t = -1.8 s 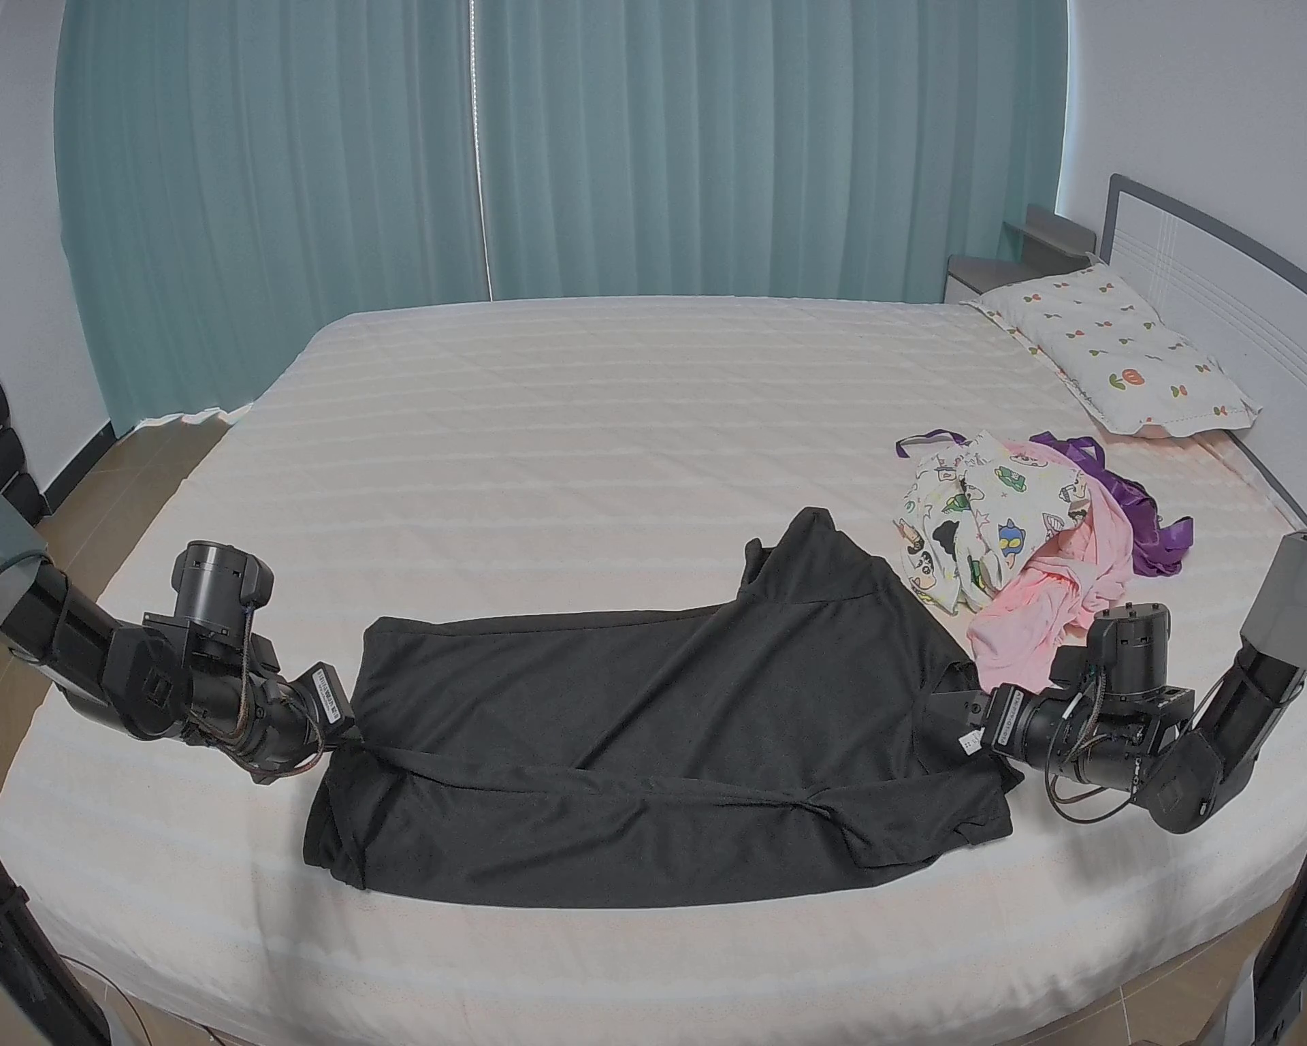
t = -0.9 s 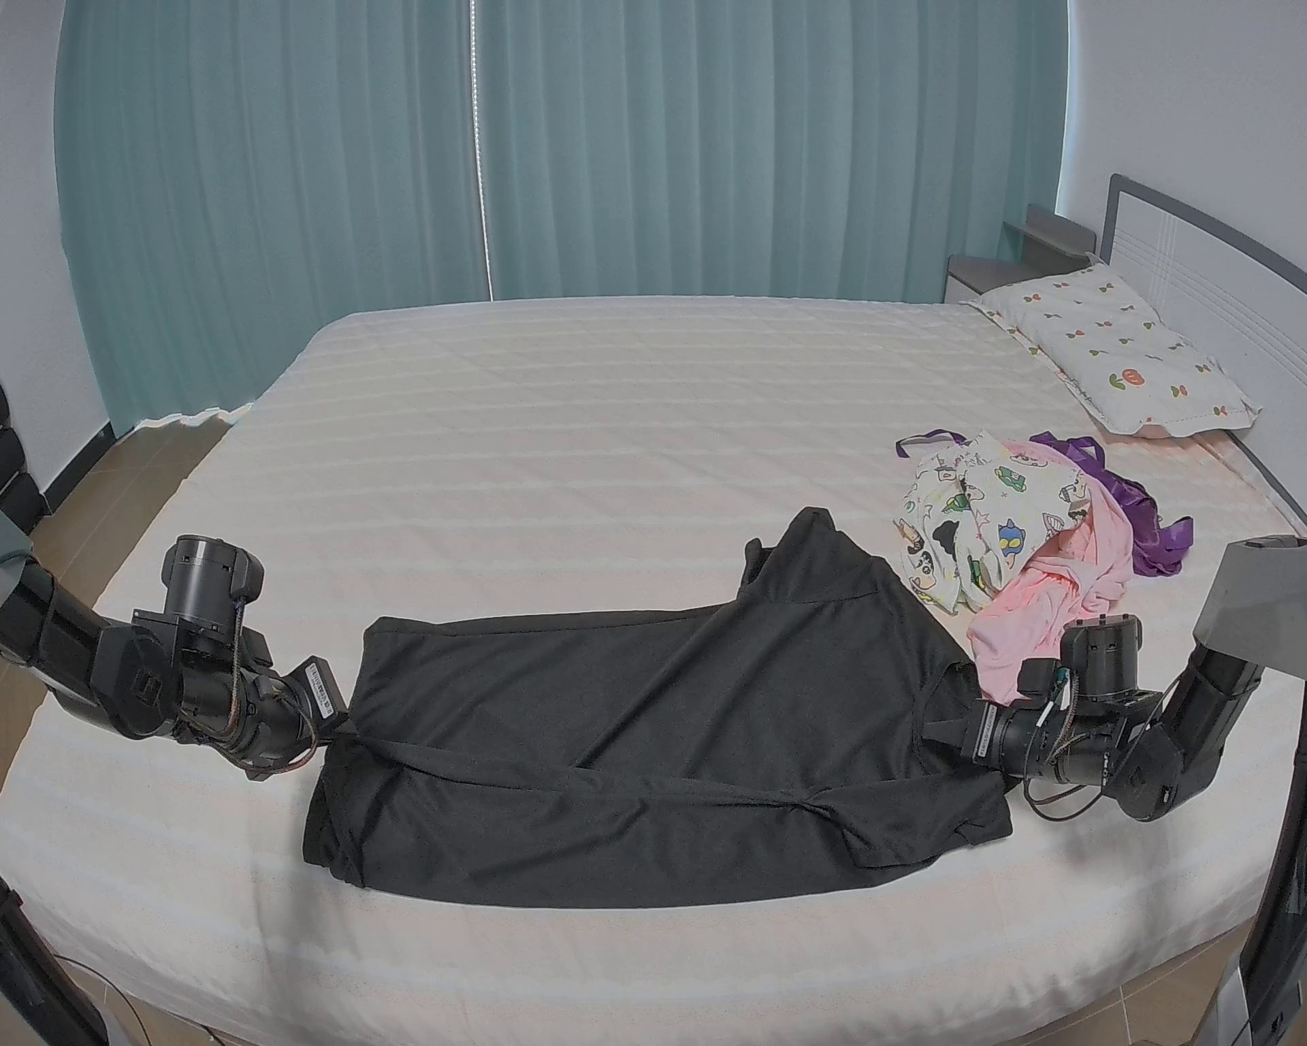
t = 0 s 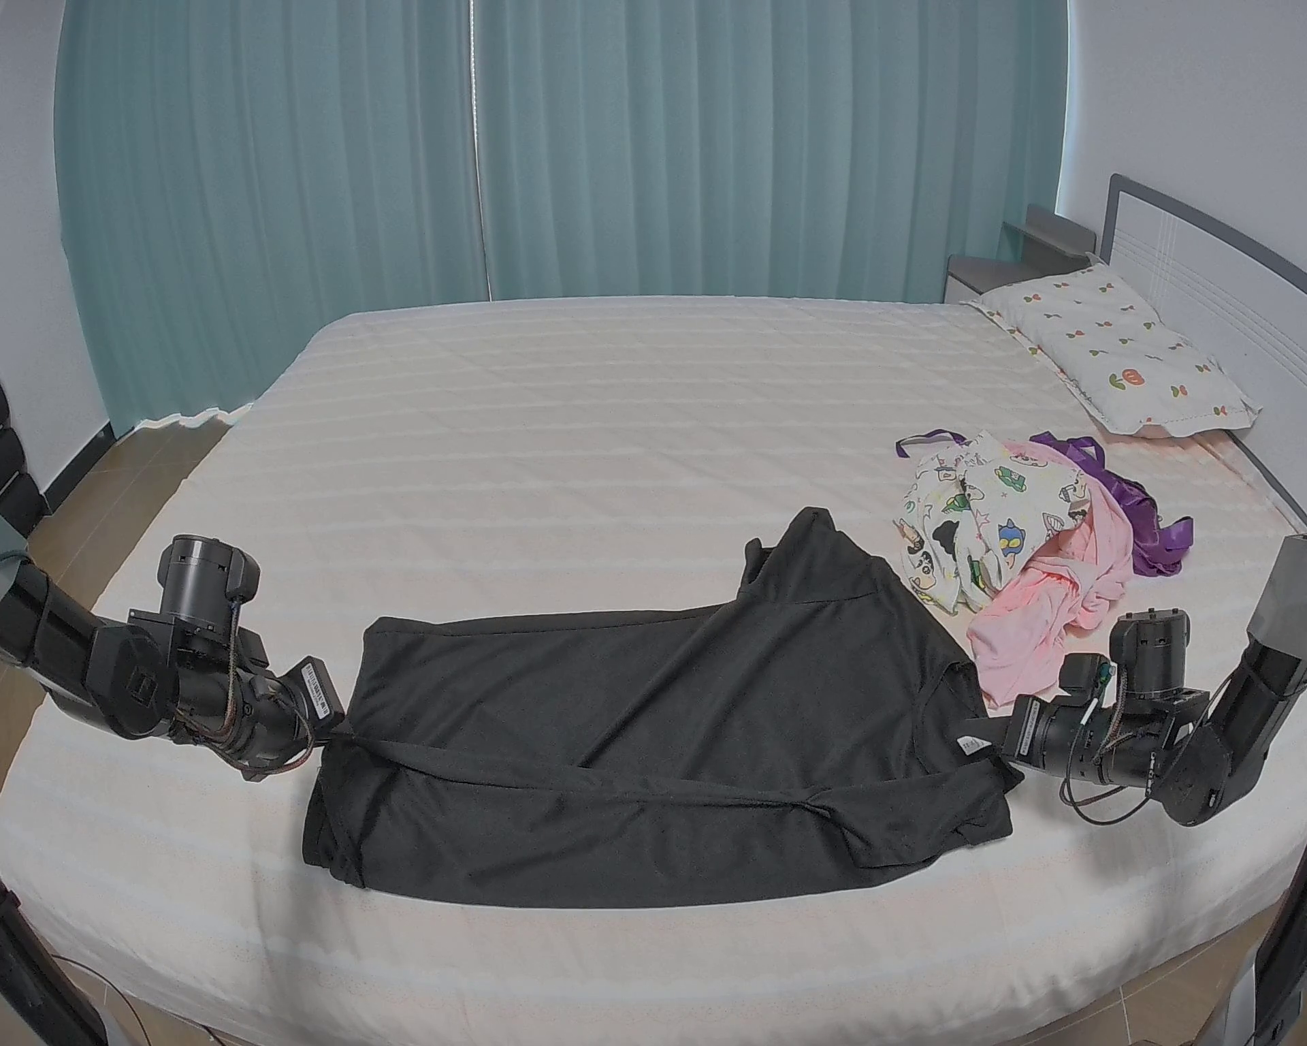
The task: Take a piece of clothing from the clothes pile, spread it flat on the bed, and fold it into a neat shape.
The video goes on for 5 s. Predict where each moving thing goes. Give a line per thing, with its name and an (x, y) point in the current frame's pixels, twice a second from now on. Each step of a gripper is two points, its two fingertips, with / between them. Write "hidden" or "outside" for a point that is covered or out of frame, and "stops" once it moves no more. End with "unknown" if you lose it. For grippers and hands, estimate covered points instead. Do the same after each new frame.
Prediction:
robot's left gripper: (345, 734)/(350, 731) (346, 735)/(350, 732) (346, 734)/(350, 731) (345, 735)/(350, 732) (345, 735)/(349, 732) (344, 736)/(348, 732) (343, 734)/(347, 731) (340, 734)/(344, 730) (335, 731)/(339, 728) (309, 754)/(313, 751) (300, 807)/(304, 804)
robot's right gripper: (966, 722)/(975, 725) (949, 727)/(1001, 752) (957, 729)/(1009, 761) (959, 771)/(969, 776) (980, 792)/(984, 794) (960, 788)/(1019, 815) (948, 735)/(1009, 759) (947, 767)/(984, 775) (975, 744)/(979, 746) (992, 726)/(995, 728) (1005, 756)/(1008, 757)

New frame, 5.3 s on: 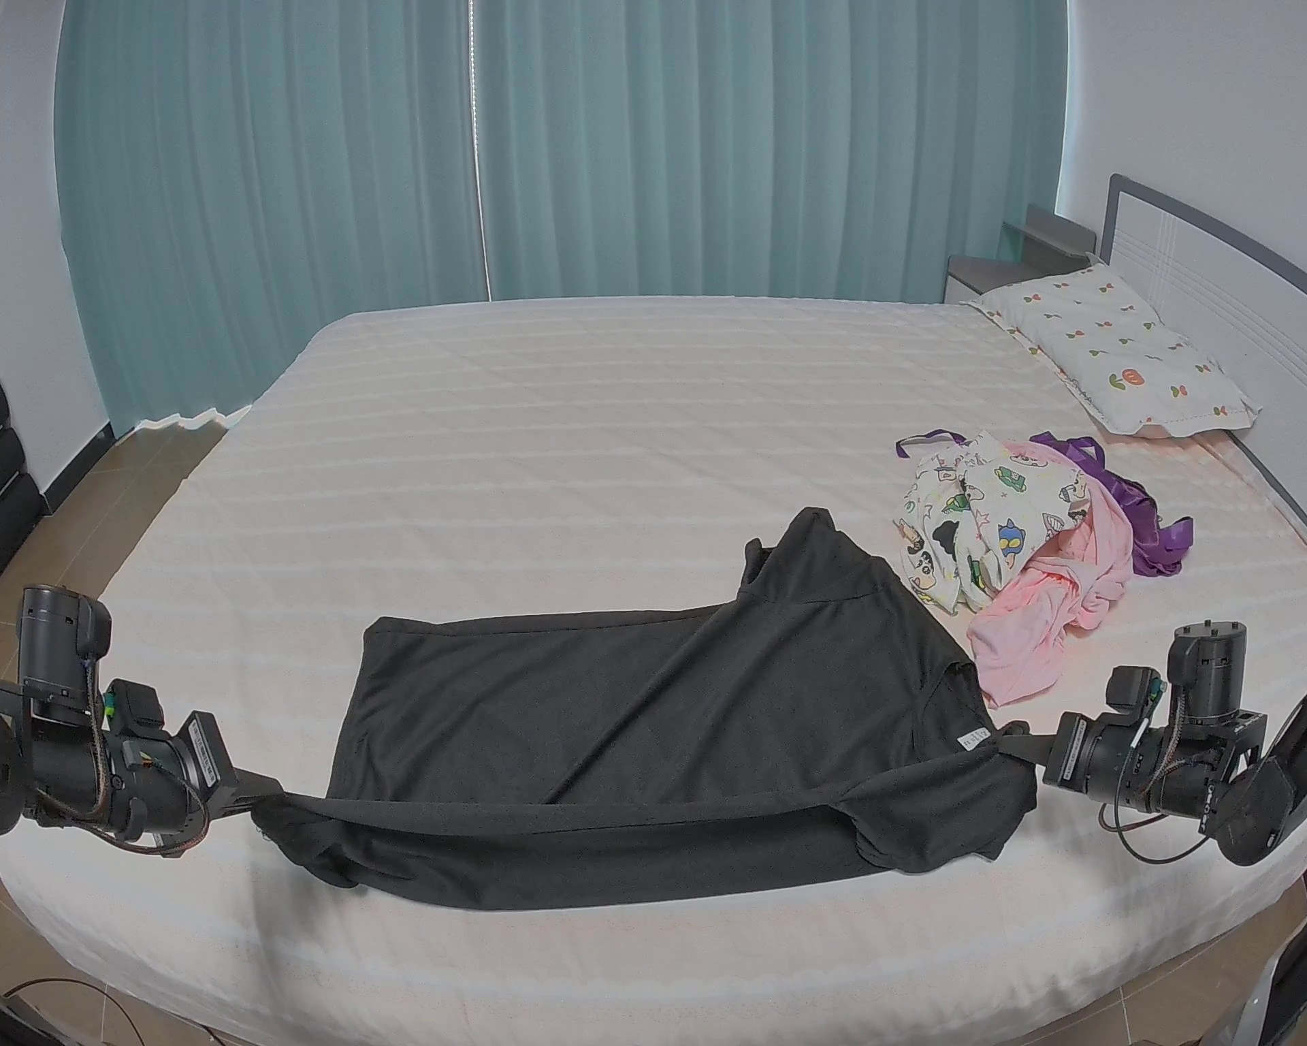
black T-shirt: (670, 744) (661, 740) (660, 740) (660, 741) (660, 742) (660, 740) (662, 738) (669, 744) (679, 756) (686, 768) (684, 780)
robot's left gripper: (278, 795)/(282, 791) (281, 756)/(284, 752) (280, 758)/(283, 754) (282, 764)/(285, 759) (285, 766)/(288, 762) (287, 768)/(289, 764) (266, 743)/(269, 738) (260, 766)/(263, 761) (260, 836)/(263, 832) (248, 876)/(251, 873) (233, 909)/(237, 906)
robot's right gripper: (1006, 740)/(1009, 741) (963, 735)/(988, 743) (941, 699)/(995, 719) (908, 728)/(966, 734) (936, 742)/(948, 743) (962, 739)/(965, 739) (1017, 740)/(1020, 740) (1052, 773)/(1055, 773) (1067, 816)/(1070, 816) (1092, 838)/(1094, 837) (1107, 854)/(1109, 853)

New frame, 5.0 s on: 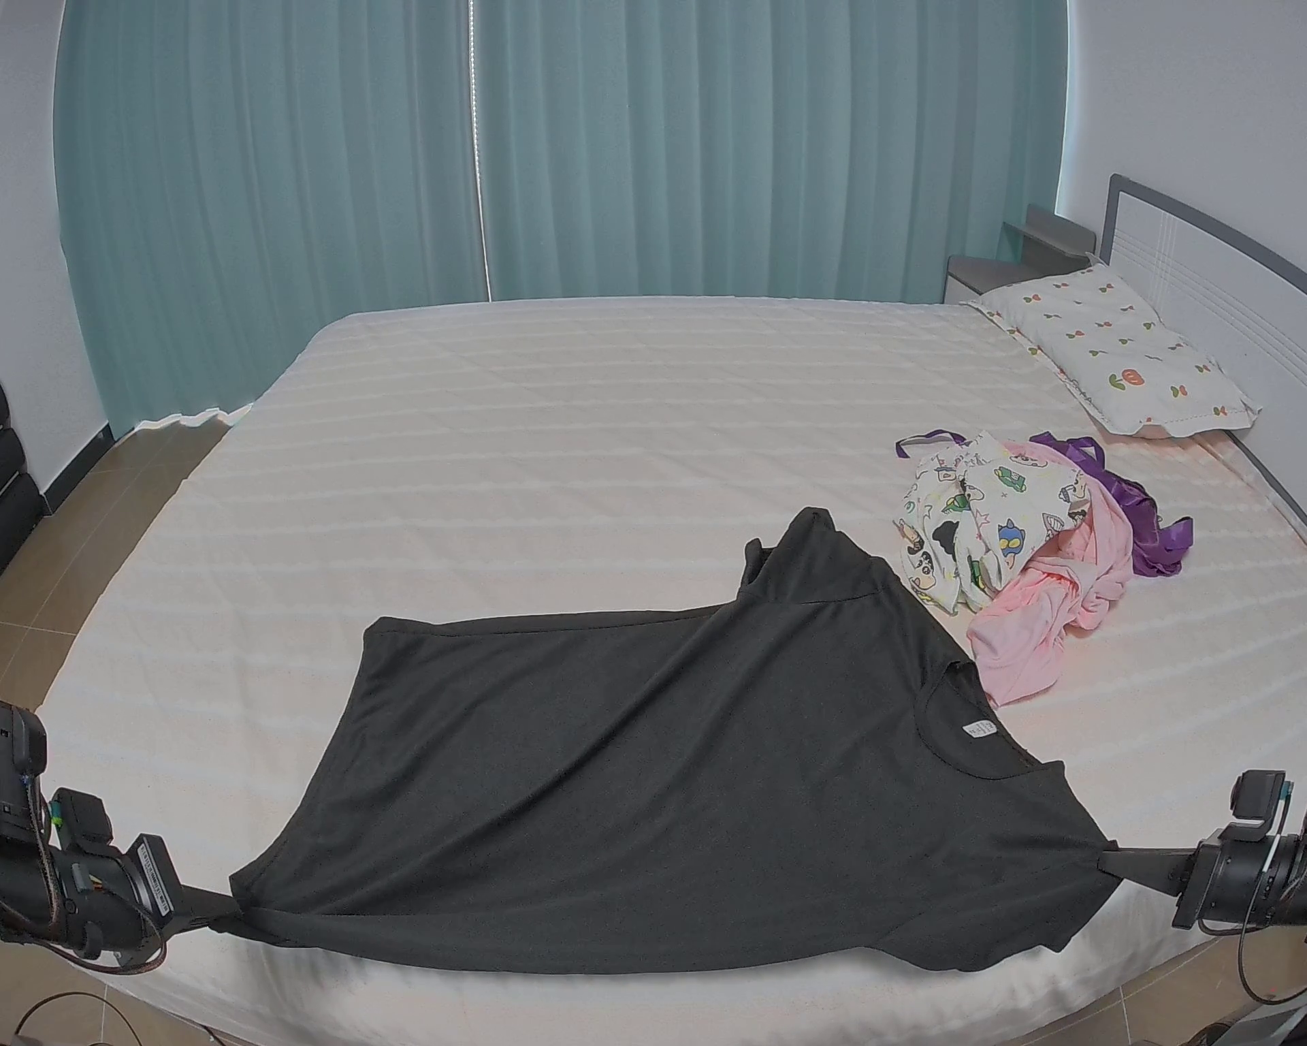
black T-shirt: (684, 780) (678, 809) (682, 787) (662, 756) (664, 754) (667, 754) (669, 754) (670, 754) (671, 769) (671, 784) (668, 784)
robot's left gripper: (233, 909)/(237, 906) (225, 945)/(228, 943) (214, 914)/(218, 911) (238, 820)/(242, 817) (287, 780)/(291, 776) (313, 785)/(317, 782) (330, 782)/(333, 778) (313, 809)/(370, 752) (305, 736)/(362, 658) (307, 729)/(364, 650) (317, 684)/(373, 609)
robot's right gripper: (1107, 854)/(1109, 853) (1109, 892)/(1111, 891) (1126, 841)/(1128, 841) (1080, 753)/(1083, 753) (1026, 714)/(1029, 715) (983, 731)/(987, 732) (977, 721)/(981, 722) (950, 716)/(1003, 732) (947, 659)/(1006, 688) (938, 665)/(998, 693) (935, 666)/(995, 694)

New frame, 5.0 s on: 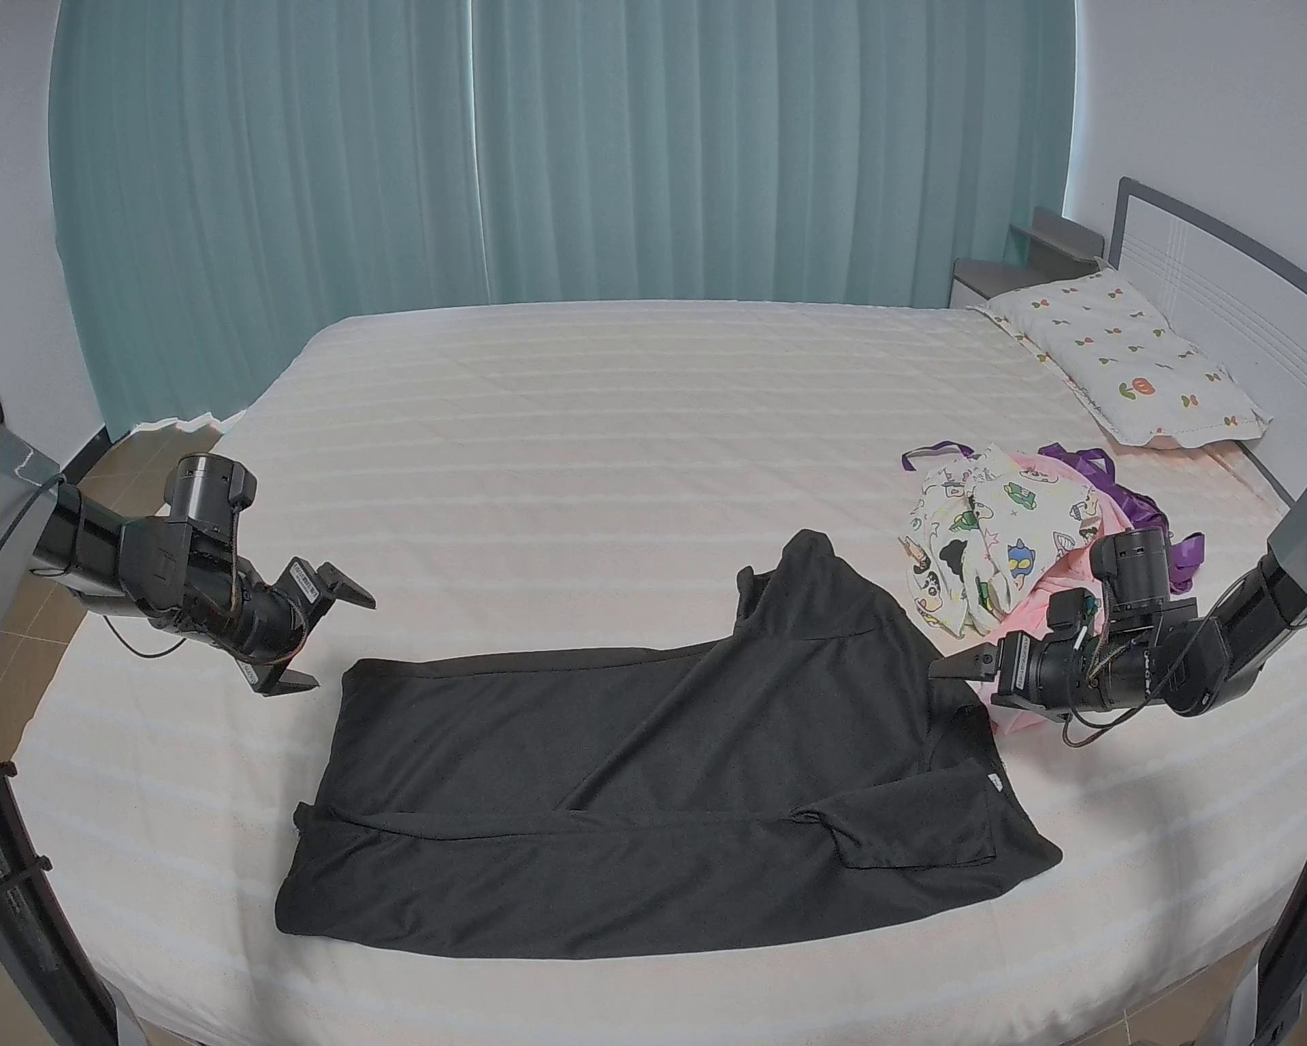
black T-shirt: (668, 784) (668, 784) (668, 784) (668, 783) (668, 782) (668, 782) (663, 777) (651, 761) (651, 756) (651, 761) (651, 774)
robot's left gripper: (318, 681)/(374, 606) (339, 693)/(400, 629) (367, 683)/(370, 679) (361, 677)/(365, 673) (362, 670)/(366, 666) (371, 675)/(374, 671) (366, 668)/(370, 664) (327, 614)/(330, 609) (323, 615)/(325, 610) (327, 621)/(329, 617) (293, 639)/(296, 634)
robot's right gripper: (934, 666)/(994, 694) (924, 672)/(986, 697) (919, 678)/(981, 703) (917, 621)/(980, 648) (861, 577)/(929, 599) (839, 583)/(905, 603) (873, 585)/(877, 586) (891, 553)/(894, 555) (908, 546)/(911, 549) (918, 560)/(921, 562) (943, 602)/(947, 603)

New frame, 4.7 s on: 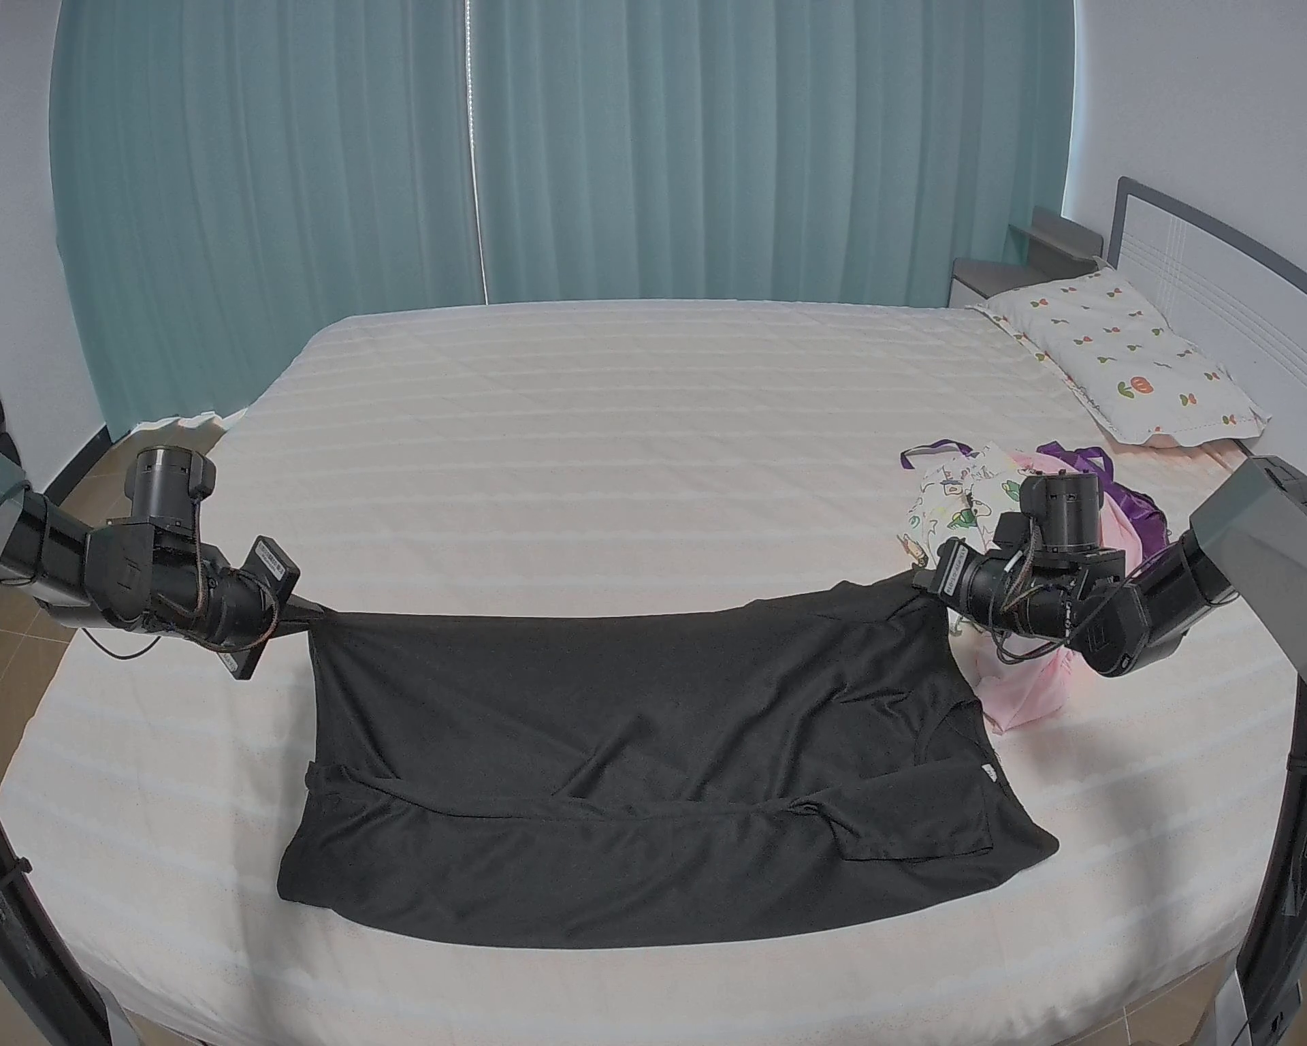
black T-shirt: (651, 766) (651, 778) (666, 807) stops
robot's left gripper: (319, 619)/(321, 615) (291, 656)/(294, 651) (298, 716)/(301, 712) (294, 801)/(333, 760) (283, 796)/(331, 715) (292, 761)/(326, 665) (299, 770)/(334, 677) (303, 777)/(338, 684) (307, 784)/(343, 692) (288, 780)/(334, 696) (304, 801)/(359, 726)
robot's right gripper: (922, 574)/(926, 576) (955, 604)/(958, 606) (960, 671)/(963, 672) (943, 723)/(973, 728) (931, 656)/(994, 684) (878, 660)/(944, 687) (890, 684)/(931, 700) (940, 708)/(943, 710) (956, 743)/(964, 746) (947, 682)/(1002, 739) (954, 685)/(1012, 745)

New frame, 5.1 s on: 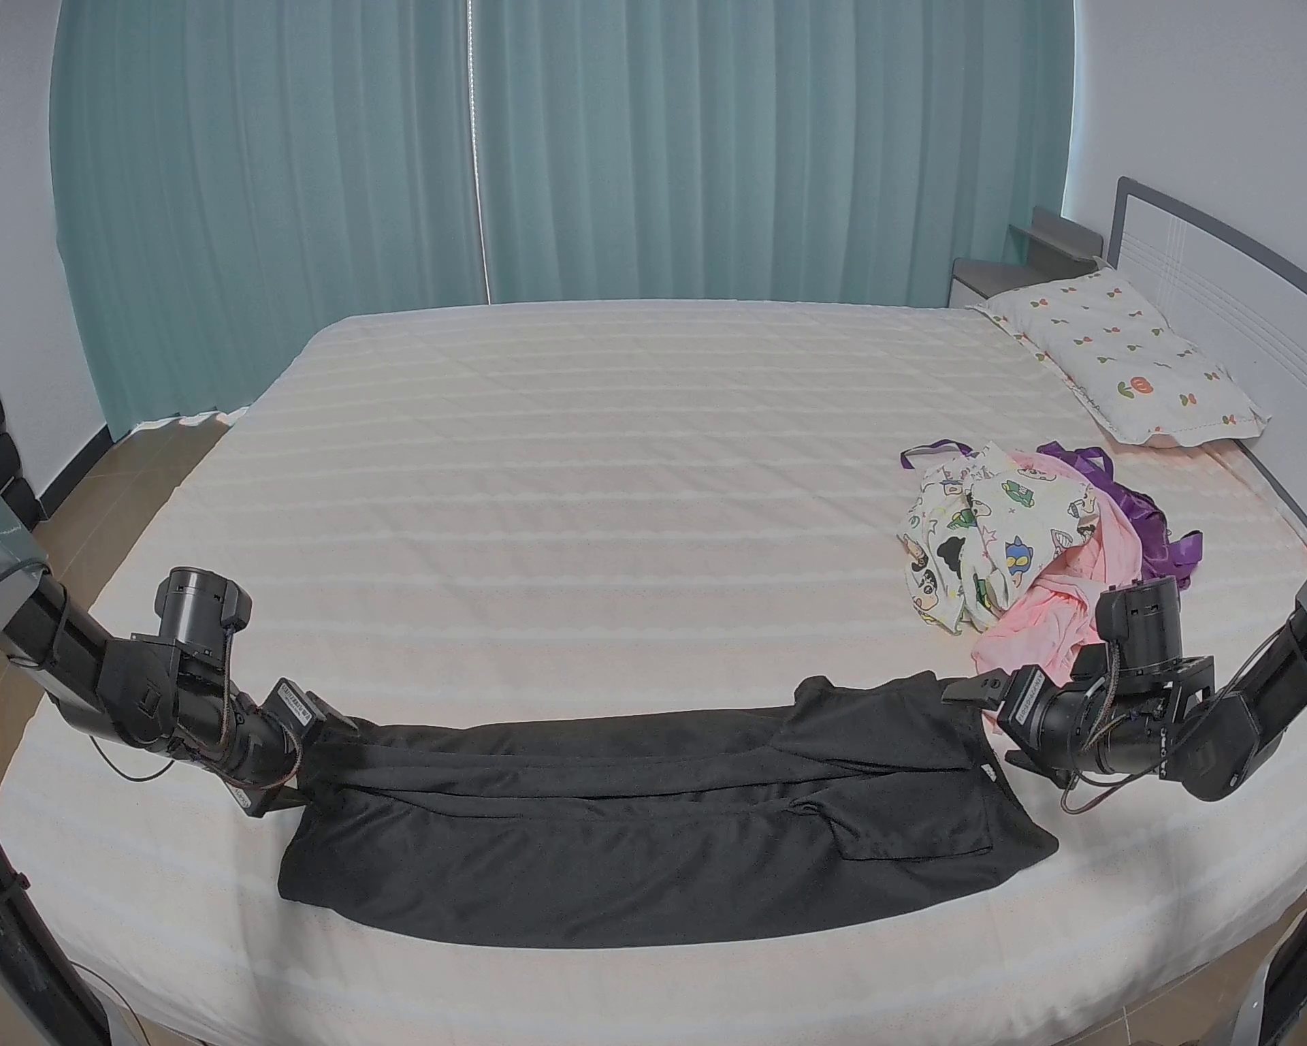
robot's left gripper: (310, 796)/(355, 732) (329, 735)/(332, 730) (329, 723)/(331, 717) (330, 724)/(333, 719) (330, 724)/(333, 719) (330, 724)/(333, 718) (322, 649)/(324, 643) (322, 675)/(323, 669) (324, 743)/(327, 738) (325, 785)/(343, 762) (291, 805)/(355, 739)
robot's right gripper: (950, 690)/(1009, 749) (922, 699)/(985, 766) (935, 714)/(1002, 774) (919, 711)/(988, 758) (947, 721)/(980, 744) (963, 720)/(966, 722) (977, 633)/(979, 636) (981, 645)/(983, 649) (986, 725)/(989, 727) (983, 749)/(987, 751) (954, 728)/(1019, 768)

